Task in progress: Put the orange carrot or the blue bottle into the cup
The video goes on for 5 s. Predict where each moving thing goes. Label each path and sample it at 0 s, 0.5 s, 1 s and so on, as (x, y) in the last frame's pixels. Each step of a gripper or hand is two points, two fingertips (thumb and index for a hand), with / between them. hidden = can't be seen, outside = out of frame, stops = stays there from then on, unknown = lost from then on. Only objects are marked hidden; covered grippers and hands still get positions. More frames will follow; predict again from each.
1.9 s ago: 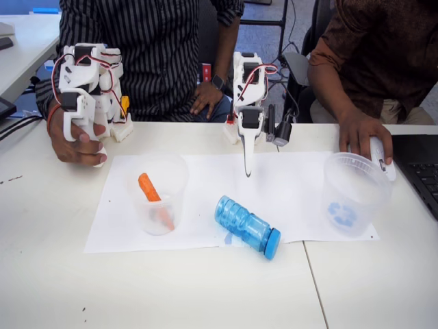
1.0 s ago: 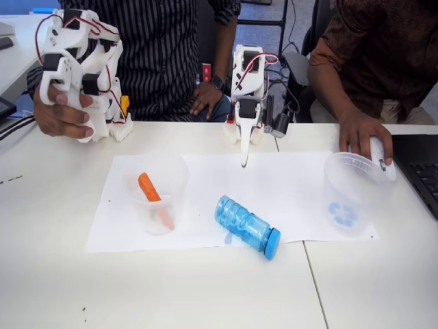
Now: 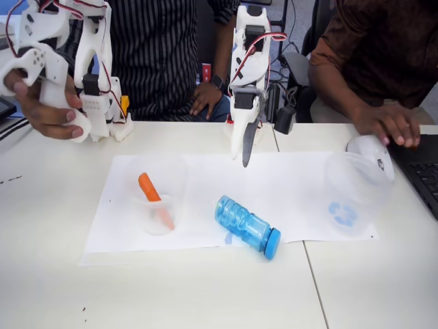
robot gripper: (233, 160)/(245, 167) (227, 174)/(245, 178) (224, 193)/(243, 188) (214, 195)/(234, 186) (221, 207)/(239, 192) (219, 213)/(238, 195) (216, 220)/(235, 201) (214, 225)/(234, 206) (215, 228)/(234, 210) (215, 233)/(234, 213) (220, 232)/(234, 214)
hand with red wristband on the left: (79, 105)/(24, 90) (77, 121)/(14, 113) (73, 134)/(9, 132) (68, 132)/(2, 145) (72, 139)/(7, 158) (68, 146)/(3, 167) (69, 156)/(5, 181) (69, 163)/(5, 192) (67, 166)/(4, 196) (66, 168)/(8, 197) (66, 167)/(21, 195)
hand of person in brown shirt on the right: (417, 141)/(410, 145) (432, 167)/(420, 174) (433, 160)/(421, 168) (431, 157)/(431, 180) (433, 143)/(433, 161) (391, 165)/(370, 163) (390, 166)/(370, 164) (403, 160)/(388, 160) (435, 142)/(433, 152) (398, 159)/(380, 161) (392, 164)/(371, 164)

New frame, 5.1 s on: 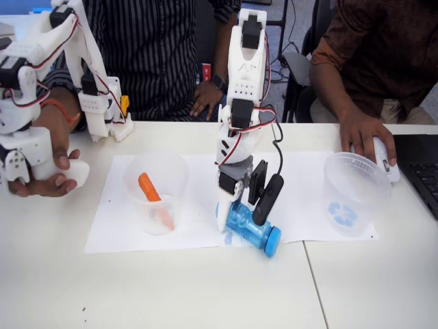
blue plastic bottle: (248, 225) (248, 224) (260, 197) (275, 162) (289, 127) (340, 103) (361, 112) (371, 125) (369, 128) (367, 129) (365, 131)
robot gripper: (221, 231)/(234, 214) (221, 231)/(234, 214) (231, 206)/(241, 191) (244, 174)/(249, 162) (256, 142)/(257, 133) (316, 124)/(308, 124) (344, 135)/(330, 132) (358, 151)/(341, 142) (354, 153)/(337, 144) (351, 154)/(335, 146) (351, 155)/(334, 146)
hand with red wristband on the left: (66, 167)/(24, 194) (65, 159)/(23, 183) (69, 121)/(26, 133) (76, 76)/(30, 73) (82, 31)/(34, 13) (128, 31)/(100, 17) (148, 44)/(131, 36) (159, 57)/(147, 55) (154, 58)/(140, 57) (152, 61)/(137, 58) (151, 63)/(136, 58)
hand of person in brown shirt on the right: (393, 164)/(372, 164) (396, 163)/(374, 164) (395, 163)/(375, 164) (393, 163)/(375, 163) (391, 162)/(375, 163) (388, 162)/(370, 163) (388, 161)/(369, 162) (389, 160)/(369, 162) (393, 159)/(372, 162) (405, 134)/(392, 141) (422, 91)/(421, 104)

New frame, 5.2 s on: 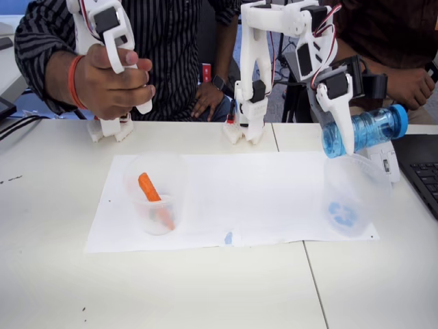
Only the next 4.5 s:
blue plastic bottle: (365, 131) (365, 157) (365, 183) (365, 205) stops
clear plastic cup with blue recycling mark: (355, 193) (359, 197) (362, 201) (365, 204) stops
robot gripper: (350, 155)/(333, 147) (353, 153)/(334, 149) (356, 151)/(335, 152) (358, 148)/(336, 153) (348, 121)/(338, 124) (300, 105)/(298, 108) (269, 134)/(269, 137) (250, 167)/(250, 171) (250, 175)/(250, 178) (250, 175)/(250, 178)
hand with red wristband on the left: (151, 64)/(136, 58) (150, 61)/(132, 49) (149, 57)/(129, 40) (146, 51)/(125, 30) (136, 23)/(116, 6) (110, 43)/(88, 25) (103, 86)/(81, 74) (103, 126)/(82, 121) (107, 140)/(87, 141) (109, 138)/(87, 141)
middle hand with smartwatch: (196, 98)/(191, 116) (196, 98)/(191, 116) (196, 98)/(191, 116) (196, 98)/(191, 116) (196, 97)/(191, 115) (195, 97)/(190, 114) (194, 96)/(190, 113) (193, 96)/(189, 112) (176, 86)/(172, 98) (113, 48)/(104, 43)
hand of person in brown shirt on the right: (429, 74)/(433, 90) outside outside outside outside outside outside (426, 86)/(424, 102) (393, 163)/(372, 163) (393, 163)/(372, 164)

